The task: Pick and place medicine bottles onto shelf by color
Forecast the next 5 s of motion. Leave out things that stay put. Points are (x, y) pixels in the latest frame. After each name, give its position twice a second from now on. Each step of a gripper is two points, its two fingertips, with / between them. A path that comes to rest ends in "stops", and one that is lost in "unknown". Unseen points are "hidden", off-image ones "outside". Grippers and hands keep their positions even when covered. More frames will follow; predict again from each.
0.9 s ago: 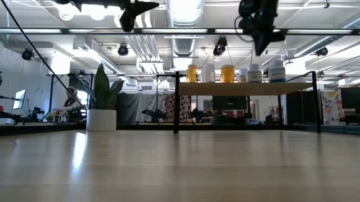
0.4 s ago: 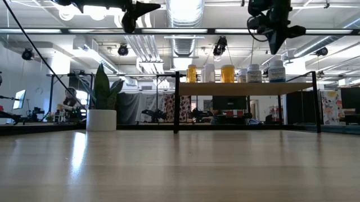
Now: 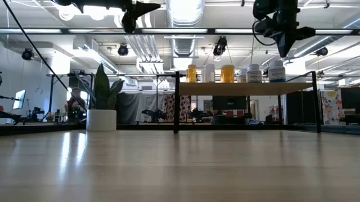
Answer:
white bottle with blue label: (277, 71) (276, 71) (274, 71) (268, 71) (265, 71) stops
robot's left gripper: (160, 5)/outside (160, 5)/outside (161, 6)/outside (161, 5)/outside (161, 4)/outside outside (160, 18)/(163, 11) (157, 26)/(161, 19) (157, 25)/(161, 19) (160, 22)/(162, 17) (120, 27)/(120, 27)
robot's right gripper: (282, 56)/(282, 56) (278, 62)/(278, 62) (277, 58)/(277, 58) (266, 59)/(266, 59) (261, 48)/(261, 48) outside (295, 1)/(295, 1) (275, 49)/(275, 49) (281, 69)/(281, 69) stops

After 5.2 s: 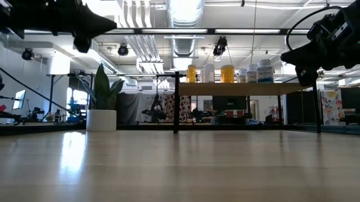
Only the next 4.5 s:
robot's left gripper: (119, 30)/(119, 30) (102, 44)/(102, 44) (95, 63)/(95, 63) (97, 74)/(97, 74) (97, 81)/(97, 81) (97, 86)/(97, 86) (97, 89)/(97, 89) stops

